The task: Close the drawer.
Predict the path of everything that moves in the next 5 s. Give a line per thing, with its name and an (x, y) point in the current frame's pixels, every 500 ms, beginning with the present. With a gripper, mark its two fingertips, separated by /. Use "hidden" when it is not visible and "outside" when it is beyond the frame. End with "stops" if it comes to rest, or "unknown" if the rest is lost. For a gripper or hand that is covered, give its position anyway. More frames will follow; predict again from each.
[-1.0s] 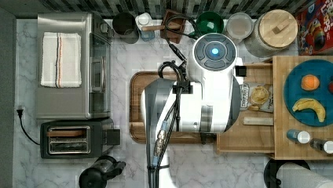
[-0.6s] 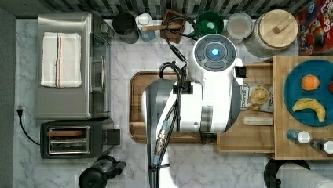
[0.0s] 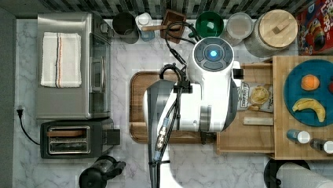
wooden drawer with black handle: (245, 108) (245, 108) (245, 108) (245, 108) (245, 108) (245, 108) (245, 108) (250, 108) (259, 108) (275, 108) (283, 108)
bag of potato chips: (252, 97) (252, 97) (252, 97) (252, 97) (252, 97) (252, 97) (252, 97) (257, 97) (266, 97) (281, 97) hidden
pale rectangular stick: (259, 121) (259, 121) (259, 121) (259, 121) (259, 121) (259, 121) (259, 121) (264, 121) (273, 121) hidden hidden
gripper: (204, 93)/(194, 84) (195, 102)/(173, 89) (174, 105)/(159, 99) (159, 105)/(155, 105) (166, 103)/(162, 103) (183, 98)/(179, 98) (203, 97)/(199, 98) (208, 97)/(204, 98) (218, 102)/(214, 103) (236, 103)/(232, 104) (257, 105)/(253, 105)

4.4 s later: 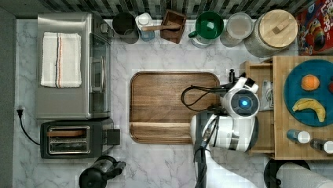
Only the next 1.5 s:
wooden drawer with black handle: (274, 108) (282, 108) (290, 108) (298, 108)
gripper: (232, 102)/(228, 103) (254, 105)/(250, 106) (259, 103)/(255, 104) (259, 103)/(255, 104)

